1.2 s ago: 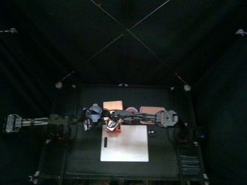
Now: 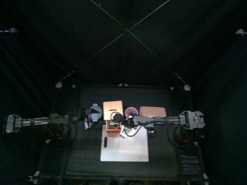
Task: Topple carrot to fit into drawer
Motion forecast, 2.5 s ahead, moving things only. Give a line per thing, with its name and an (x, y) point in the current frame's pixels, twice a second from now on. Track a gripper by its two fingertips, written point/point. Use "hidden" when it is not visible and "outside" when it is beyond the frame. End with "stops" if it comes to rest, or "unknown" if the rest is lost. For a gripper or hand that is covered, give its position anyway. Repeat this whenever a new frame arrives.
robot's right gripper: (121, 130)/(122, 129) (116, 127)/(117, 125) (112, 125)/(113, 123) (112, 125)/(112, 123) (107, 124)/(108, 122) (106, 124)/(107, 122)

